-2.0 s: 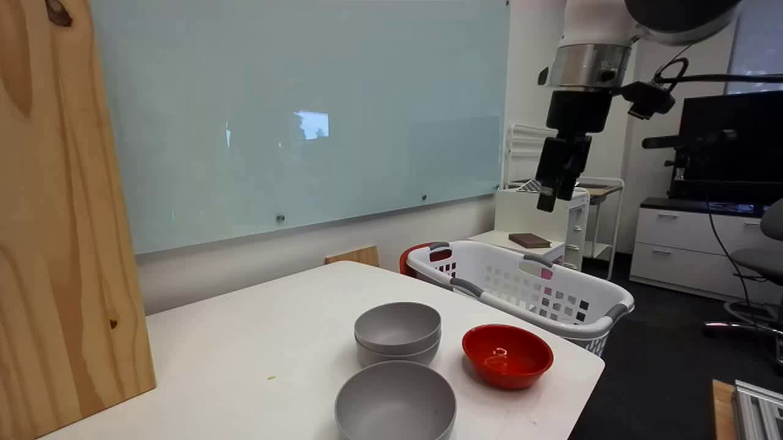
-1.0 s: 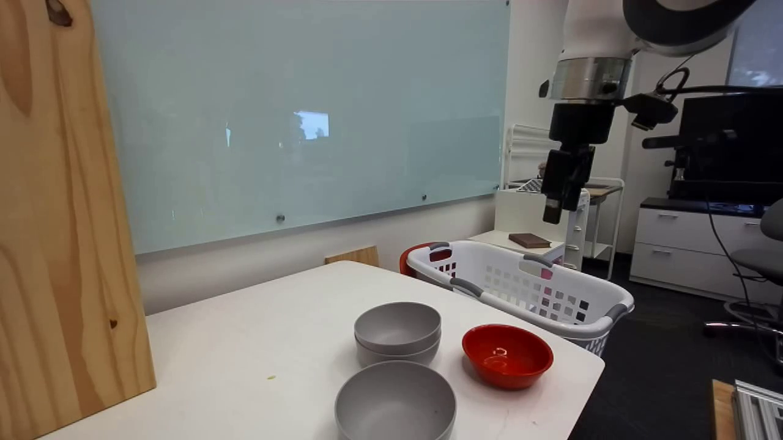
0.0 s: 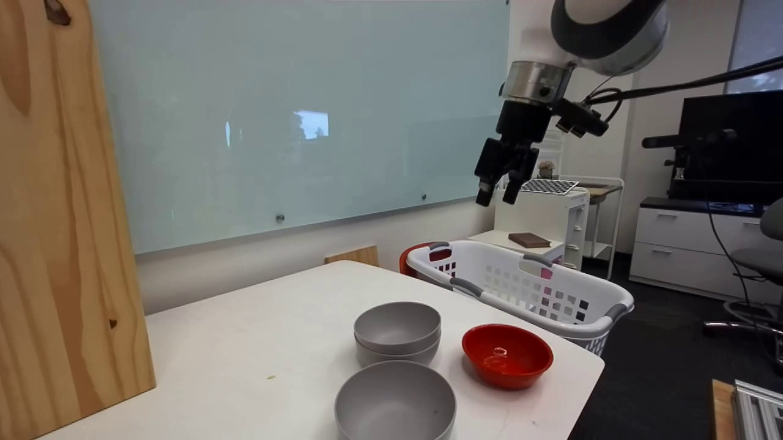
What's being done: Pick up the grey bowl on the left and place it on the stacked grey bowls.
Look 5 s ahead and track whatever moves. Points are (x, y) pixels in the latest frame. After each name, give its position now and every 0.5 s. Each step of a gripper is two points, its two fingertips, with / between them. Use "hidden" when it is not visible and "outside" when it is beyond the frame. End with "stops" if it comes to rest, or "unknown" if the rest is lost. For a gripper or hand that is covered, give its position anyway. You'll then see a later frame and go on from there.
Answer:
gripper: (506, 202)/(483, 205) (493, 255)/(464, 256) (492, 285)/(463, 291) (494, 321)/(466, 327) (481, 336)/(457, 350) (468, 346)/(444, 364) (461, 357)/(435, 375) (457, 386)/(434, 404) (450, 408)/(443, 414) (443, 405)/(440, 407) (416, 391)/(412, 393)

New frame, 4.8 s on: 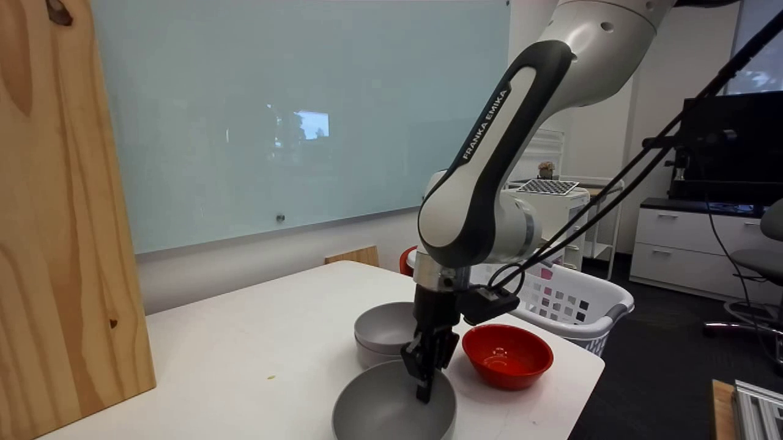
grey bowl: (394, 411) (366, 397) (335, 375) (348, 323) (364, 281) (387, 264) (405, 264) (415, 272) (417, 278) (415, 283) (412, 287)
gripper: (427, 397)/(424, 400) (404, 383)/(400, 385) (380, 360)/(376, 361) (383, 307)/(379, 307) (401, 276)/(397, 276) (422, 261)/(418, 261) (438, 263)/(435, 262) (450, 273)/(446, 273) (453, 279)/(449, 279) (451, 284)/(447, 284) (444, 285)/(441, 285)

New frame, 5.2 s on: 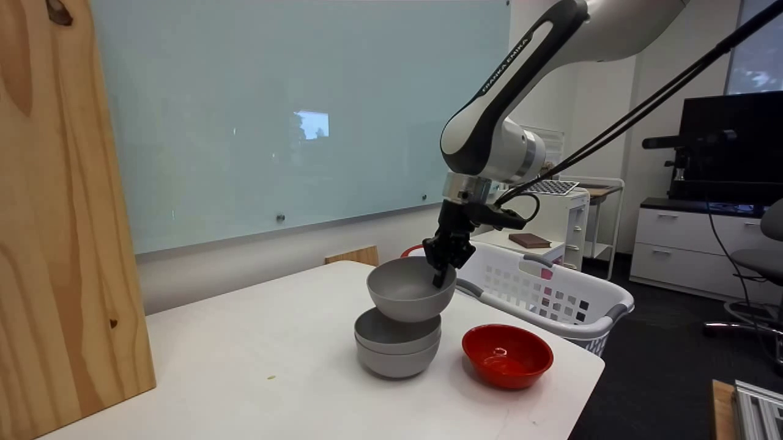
grey bowl: (411, 288) (405, 294) (401, 304) (400, 317) stops
gripper: (441, 286)/(438, 286) (435, 291)/(432, 291) (433, 300)/(428, 300) (439, 298)/(417, 299) (437, 291)/(407, 293) (435, 278)/(403, 283) (441, 248)/(407, 259) (451, 223)/(417, 236) (490, 208)/(456, 223) (506, 213)/(471, 230) (506, 213)/(472, 230)

